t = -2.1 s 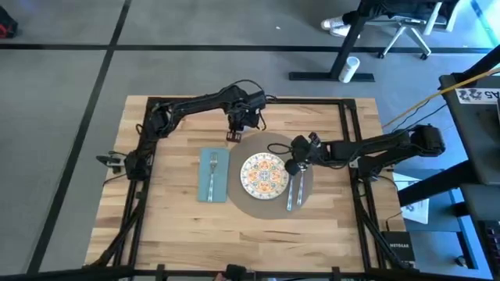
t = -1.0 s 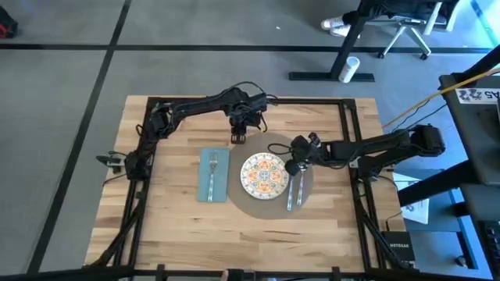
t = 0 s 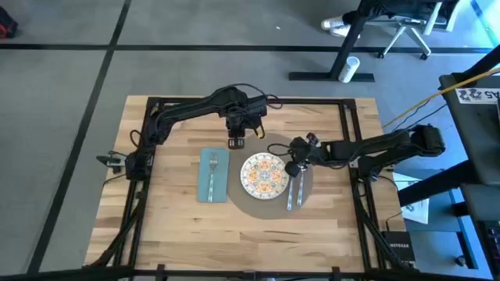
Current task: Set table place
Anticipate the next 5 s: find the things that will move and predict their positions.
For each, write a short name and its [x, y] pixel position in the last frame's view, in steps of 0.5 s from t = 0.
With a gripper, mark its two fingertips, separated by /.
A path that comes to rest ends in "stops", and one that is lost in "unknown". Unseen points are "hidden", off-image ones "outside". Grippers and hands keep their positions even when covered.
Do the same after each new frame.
left gripper: [232, 130]/[248, 130] [234, 130]/[246, 130] [243, 134]/[249, 132] [269, 150]/[272, 148] [255, 152]/[256, 150] [230, 153]/[231, 151] [224, 154]/[225, 153] [219, 156]/[220, 155] stops
right gripper: [299, 168]/[305, 169] [292, 161]/[299, 163] [276, 138]/[281, 143] [271, 131]/[275, 137] [272, 133]/[276, 139] [265, 125]/[271, 131] [254, 118]/[263, 124] [241, 119]/[250, 126] stops

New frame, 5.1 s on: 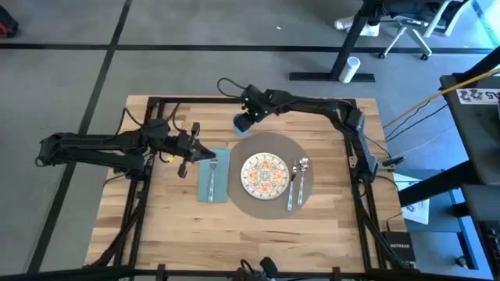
blue cup: [241, 124] [248, 123] [270, 114] [280, 117] [287, 121] [291, 126] [296, 131] [299, 131] stops
right gripper: [244, 122]/[248, 126] [251, 120]/[255, 124] [273, 111]/[277, 115] [283, 114]/[288, 118] [290, 118]/[295, 122] [295, 123]/[299, 127] [299, 128]/[304, 131] [303, 127]/[307, 131] [302, 126]/[308, 131] [301, 126]/[310, 132] [302, 120]/[312, 126]

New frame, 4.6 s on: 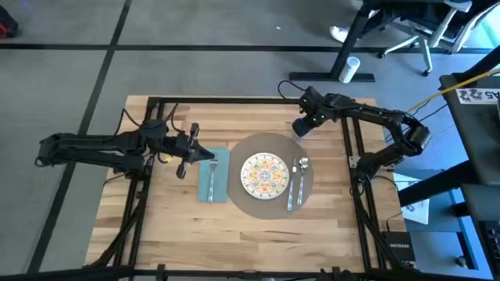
left gripper: [214, 157]/[215, 155] [214, 157]/[215, 155] [218, 164]/[220, 163] [226, 176]/[227, 174] [231, 187]/[233, 185] [232, 190]/[235, 187] [232, 189]/[235, 186] [230, 188]/[234, 186] [229, 187]/[232, 185] [228, 187]/[231, 185] [232, 184]/[234, 182]
right gripper: [301, 126]/[310, 132] [302, 119]/[312, 125] [297, 120]/[307, 125] [289, 131]/[299, 136] [289, 135]/[299, 140] [291, 136]/[300, 140] stops

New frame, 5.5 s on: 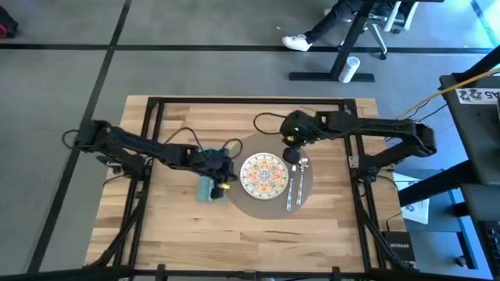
left gripper: [237, 180]/[238, 178] [221, 173]/[222, 171] [205, 166]/[205, 164] [196, 162]/[196, 160] [193, 159]/[193, 157] [192, 157]/[192, 156] [193, 153]/[193, 152] [193, 153]/[193, 152] [194, 158]/[194, 157] stops
right gripper: [288, 143]/[295, 148] [293, 151]/[297, 154] [297, 159]/[299, 161] [299, 163]/[299, 165] [299, 164]/[299, 166] [303, 160]/[303, 161] [309, 154]/[309, 156] stops

